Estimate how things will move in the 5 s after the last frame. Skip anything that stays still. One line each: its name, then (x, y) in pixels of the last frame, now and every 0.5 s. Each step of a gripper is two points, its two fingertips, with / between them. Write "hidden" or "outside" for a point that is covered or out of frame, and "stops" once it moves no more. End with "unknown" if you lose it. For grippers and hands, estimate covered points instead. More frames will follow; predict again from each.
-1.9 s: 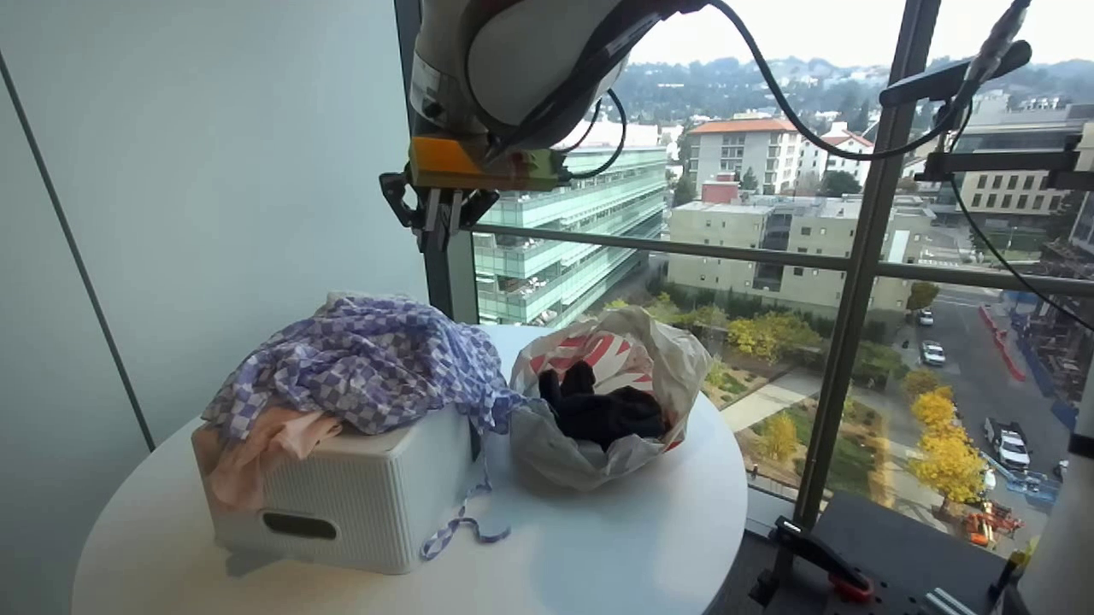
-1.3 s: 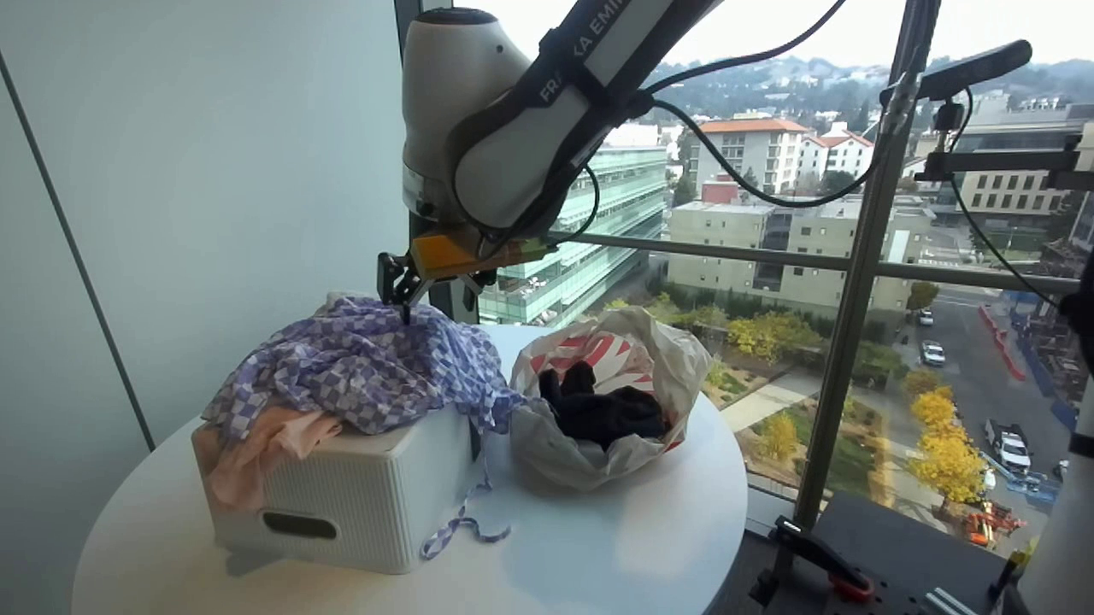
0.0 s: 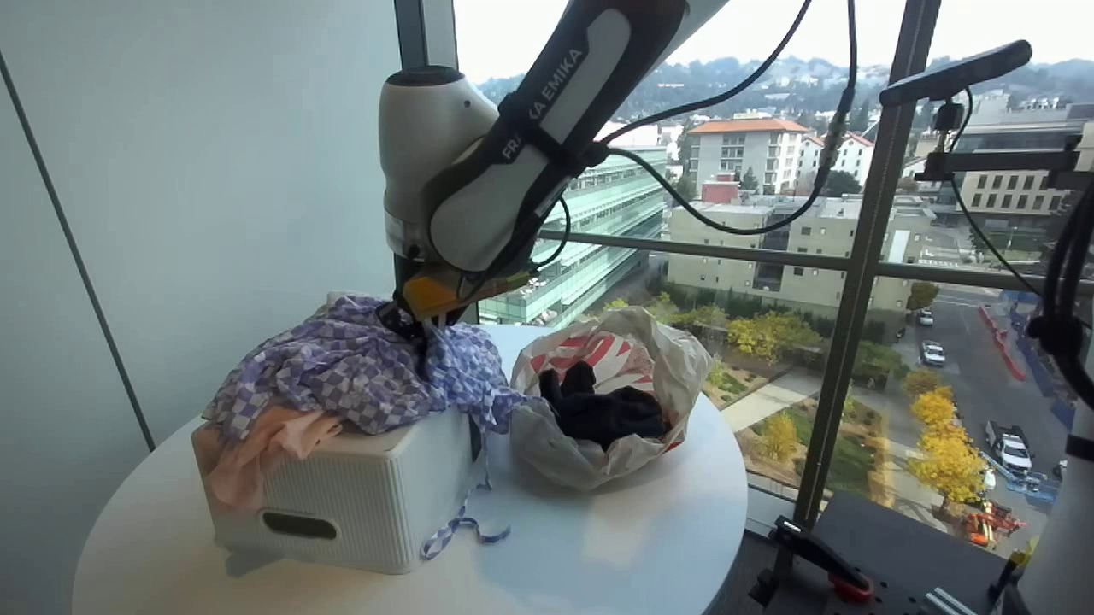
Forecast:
purple checkered garment: (367, 366) (367, 359) (362, 318) (395, 238) (468, 165) (524, 188) (578, 246) (565, 325) (574, 375) (570, 395) (575, 401)
white and red plastic bag: (609, 398) (606, 398) (593, 400) (585, 403) (585, 403) (585, 403) (585, 403) (585, 406) (586, 416) stops
gripper: (429, 348)/(425, 350) (410, 321)/(405, 323) (393, 213)/(388, 213) (414, 87)/(409, 85) outside (538, 27)/(533, 25) (575, 122)/(570, 121) (571, 214)/(567, 214) (581, 296)/(577, 296) (561, 358)/(556, 358) (600, 389)/(596, 390)

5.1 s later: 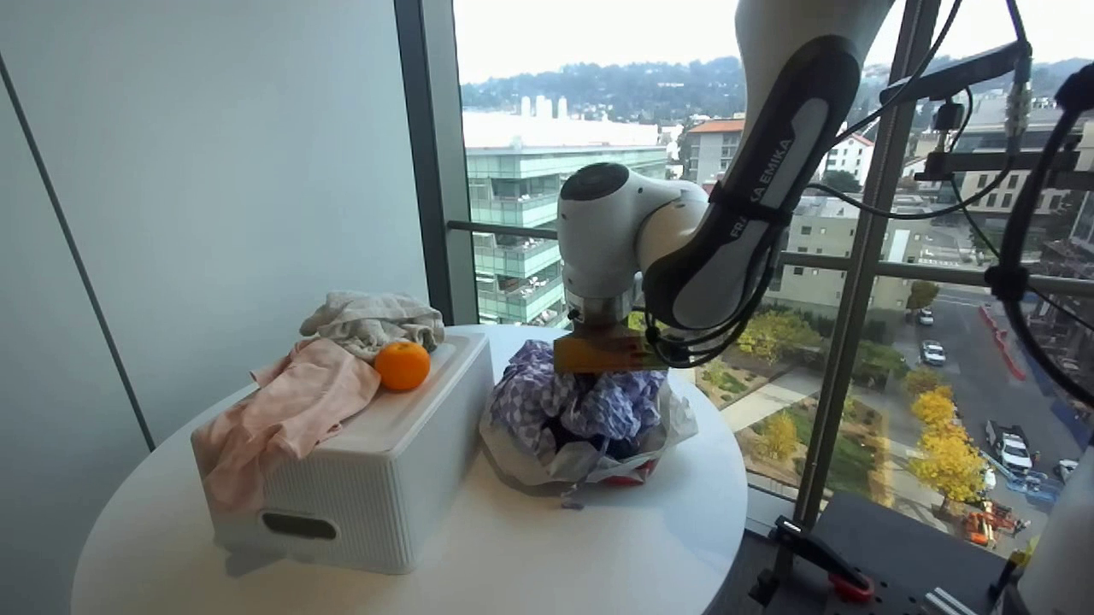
gripper: (603, 385)/(599, 385) (596, 393)/(592, 393) (592, 416)/(588, 417) (605, 386)/(571, 388) (583, 342)/(526, 343) (556, 375)/(501, 369) (549, 394)/(498, 387) (547, 391)/(520, 388) (542, 381)/(537, 380) (587, 387)/(580, 387) (600, 411)/(597, 411)

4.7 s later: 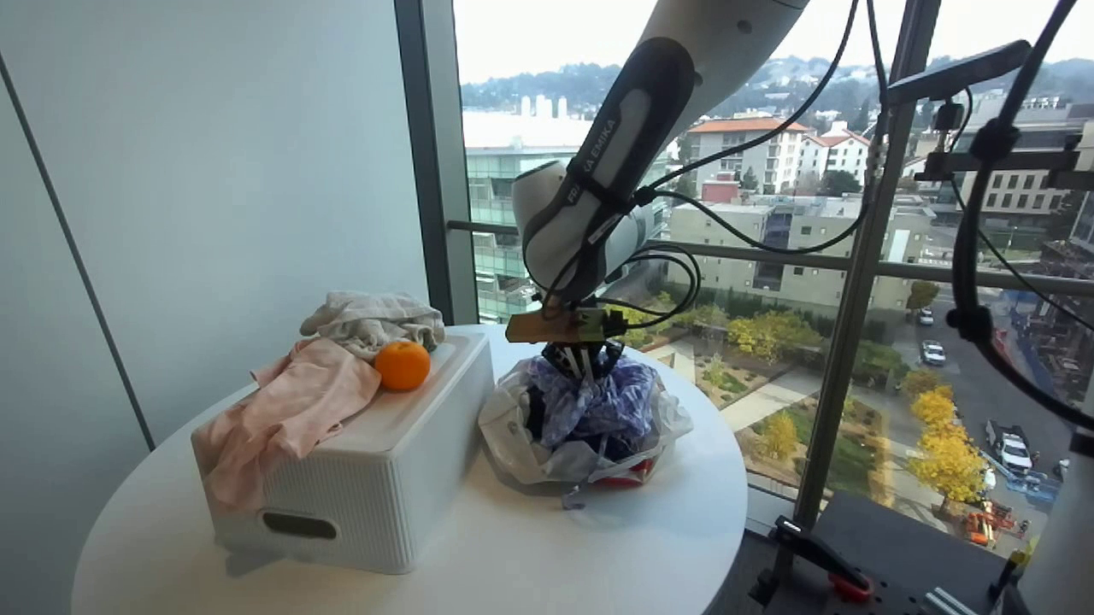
gripper: (597, 395)/(591, 394) (600, 421)/(597, 421) (600, 420)/(593, 420) (623, 352)/(586, 356) (581, 268)/(524, 267) (485, 252)/(419, 254) (406, 269)/(334, 267) (357, 328)/(284, 328) (349, 382)/(275, 389) (338, 404)/(289, 412) (313, 396)/(296, 399)

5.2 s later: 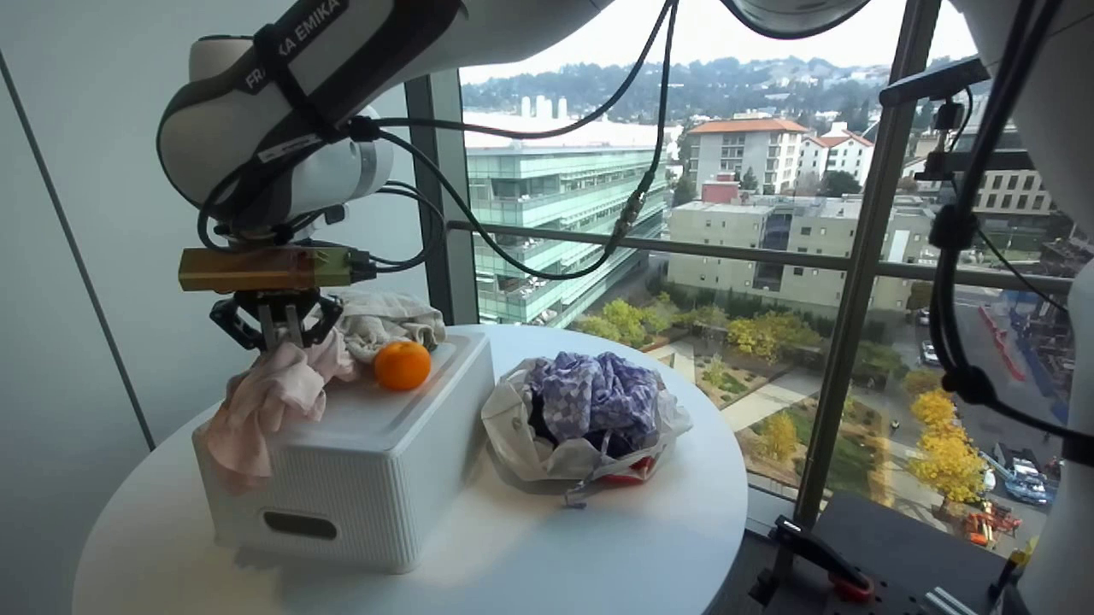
pink cloth: (270, 398) (278, 296) (376, 261) (503, 271) (542, 312) (580, 352) (587, 385) (572, 402) (572, 403) (579, 395) (586, 386)
gripper: (300, 367)/(284, 369) (300, 262)/(282, 259) (398, 223)/(382, 216) (547, 248)/(533, 242) (612, 296)/(600, 289) (620, 341)/(608, 336) (603, 368)/(592, 364) (588, 409)/(578, 406) (585, 414)/(573, 412) (615, 386)/(578, 387) (597, 333)/(545, 337)

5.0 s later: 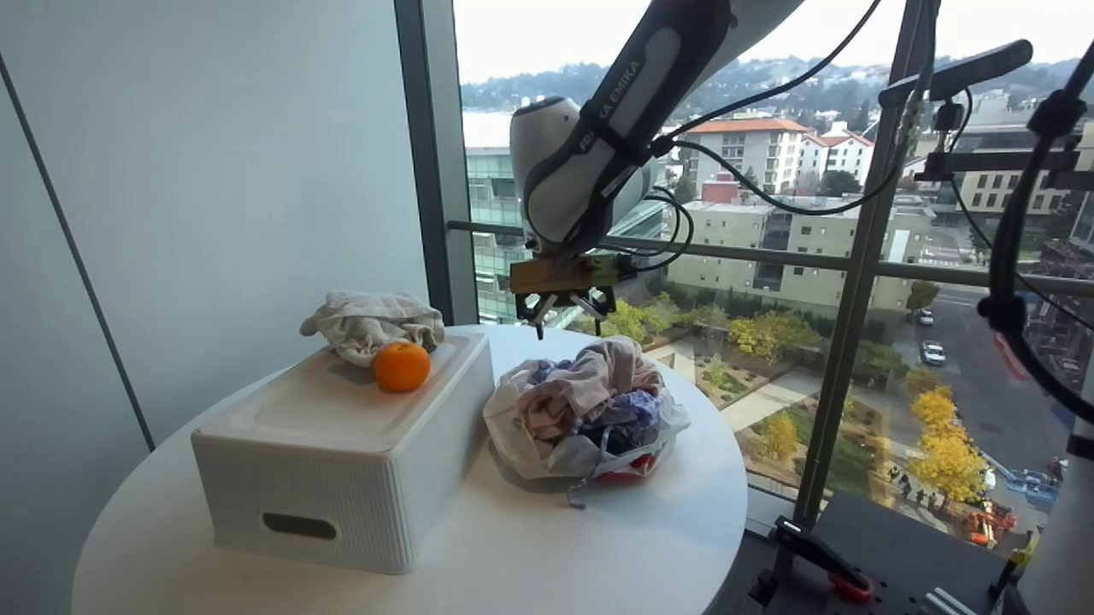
gripper: (597, 333)/(545, 337) (560, 338)/(506, 348) (545, 364)/(497, 386) (524, 380)/(480, 406) (517, 394)/(484, 415) (505, 406)/(496, 411) (493, 419)/(490, 420) (494, 385)/(492, 385) (503, 310)/(500, 310) (541, 282)/(529, 282) (645, 331)/(593, 334)

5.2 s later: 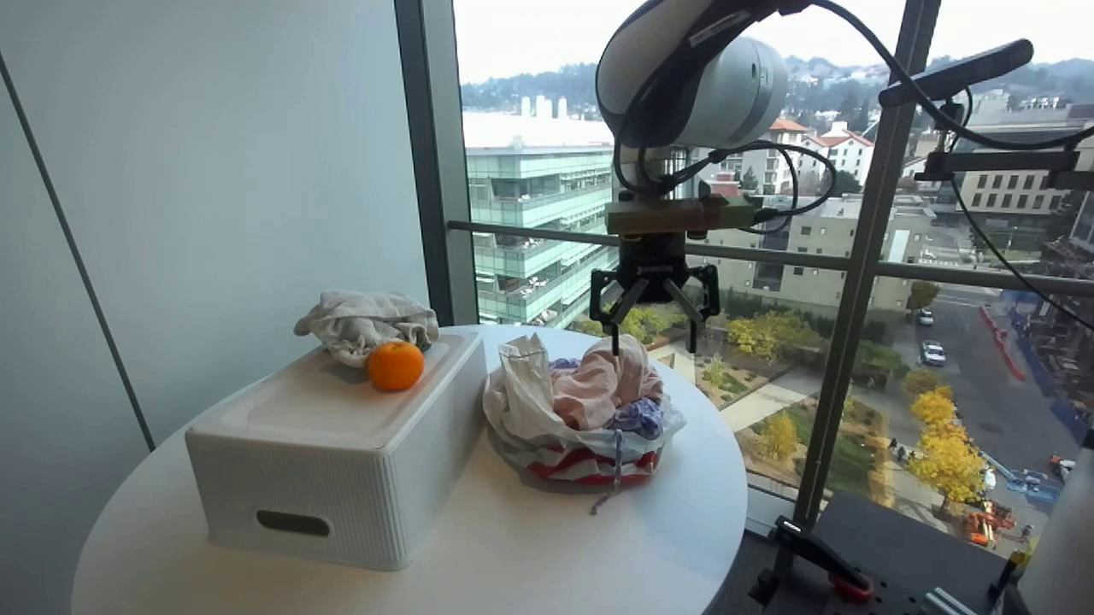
purple checkered garment: (609, 405) (609, 405) (609, 405) (609, 405) (609, 405) (604, 406) (605, 410) (607, 412) (612, 413) (632, 413) (651, 413)
pink cloth: (602, 381) (602, 381) (602, 381) (602, 381) (600, 383) (586, 387) (588, 389) (590, 390) (588, 393) (612, 390) (637, 388)
white and red plastic bag: (579, 417) (579, 417) (579, 417) (579, 417) (579, 417) (576, 420) (578, 420) (582, 420) (588, 420) (606, 422) (625, 424)
gripper: (690, 351)/(621, 354) (738, 390)/(670, 382) (742, 413)/(681, 404) (738, 423)/(685, 412) (708, 407)/(660, 394) (680, 412)/(633, 397) (694, 426)/(646, 413) (685, 427)/(656, 421) (678, 428)/(677, 428) (705, 398)/(702, 398) (715, 324)/(712, 324)

